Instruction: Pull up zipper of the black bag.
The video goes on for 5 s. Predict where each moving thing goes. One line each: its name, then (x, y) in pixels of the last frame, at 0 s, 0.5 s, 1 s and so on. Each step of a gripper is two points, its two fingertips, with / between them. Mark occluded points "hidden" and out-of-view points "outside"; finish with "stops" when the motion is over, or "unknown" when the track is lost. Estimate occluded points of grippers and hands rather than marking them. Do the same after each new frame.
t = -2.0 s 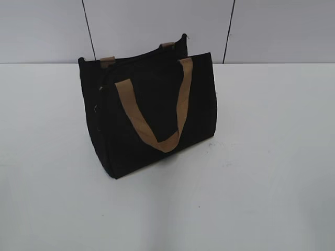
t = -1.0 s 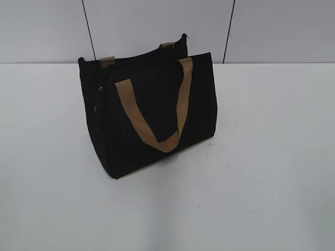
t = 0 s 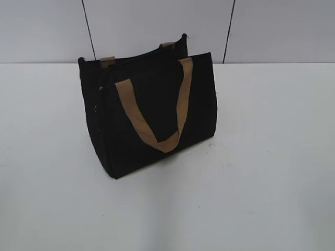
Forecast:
robot's left gripper: outside outside outside outside outside (4, 83)/(21, 98) (38, 101)/(52, 114) (67, 123)/(75, 140) (78, 118)/(85, 133) (94, 120)/(100, 135) (94, 115)/(102, 128)
robot's right gripper: outside outside outside outside outside (256, 10)/outside (218, 14)/(238, 1) (217, 14)/(238, 1) (217, 13)/outside (215, 10)/outside (215, 9)/outside

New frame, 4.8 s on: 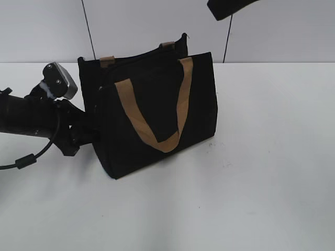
metal ring zipper pull: (98, 102) hidden (79, 81) (91, 76) (100, 70) (100, 65) (100, 64) (100, 64) (100, 64) (99, 63) (98, 62)
robot's left gripper: (93, 122)/(100, 136) (97, 116)/(104, 129) (100, 121)/(101, 124) (79, 79)/(81, 81) (57, 39)/(60, 42) (51, 26)/(54, 29) (48, 22)/(51, 25) stops
robot's right gripper: (215, 9)/outside (215, 9)/outside (215, 9)/outside outside outside outside (97, 38)/(103, 14) (102, 62)/(106, 47) (110, 70)/(114, 56) (107, 67)/(111, 53) (102, 67)/(105, 56)

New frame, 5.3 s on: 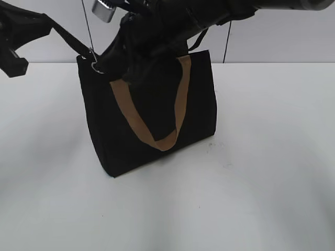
metal ring zipper pull: (97, 62) (98, 62) (112, 61) (126, 56) (141, 55) (155, 54) (168, 53) (179, 52) stops
robot's left gripper: (45, 24)/(46, 25) (44, 39)/(45, 40) (39, 65)/(40, 66) (40, 68)/(40, 69) (38, 102)/(39, 103) (38, 102)/(38, 103) (35, 104)/(35, 104) (22, 87)/(47, 107) (2, 44)/(31, 56) outside outside
robot's right gripper: (103, 65)/(103, 63) (105, 62)/(105, 62) (125, 58)/(125, 58) (140, 53)/(140, 53) (157, 48)/(157, 48) (192, 38)/(192, 38) (215, 30)/(215, 30) (215, 6)/outside outside outside outside

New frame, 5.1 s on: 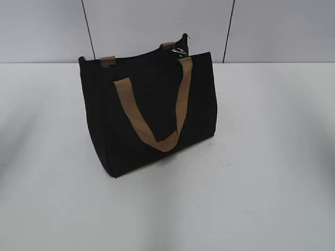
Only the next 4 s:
robot's left gripper: outside (38, 38)/(47, 59) outside outside outside stops

